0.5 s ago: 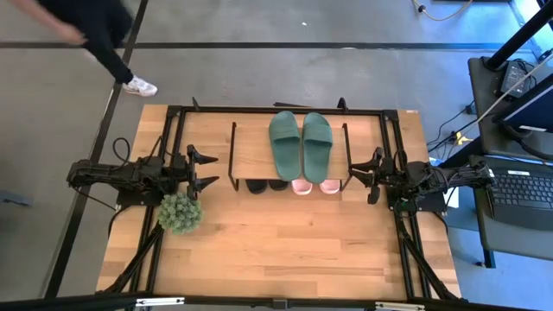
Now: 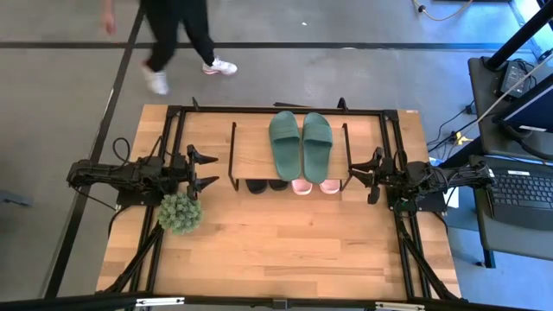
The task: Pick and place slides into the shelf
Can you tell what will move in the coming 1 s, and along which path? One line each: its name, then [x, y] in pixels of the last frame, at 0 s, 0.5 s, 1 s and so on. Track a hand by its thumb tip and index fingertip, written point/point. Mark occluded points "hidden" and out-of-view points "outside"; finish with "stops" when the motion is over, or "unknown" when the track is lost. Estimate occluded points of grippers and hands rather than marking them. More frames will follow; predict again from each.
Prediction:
human hand: [115, 29]/[111, 35] [230, 46]/[225, 54] [391, 33]/[383, 42]

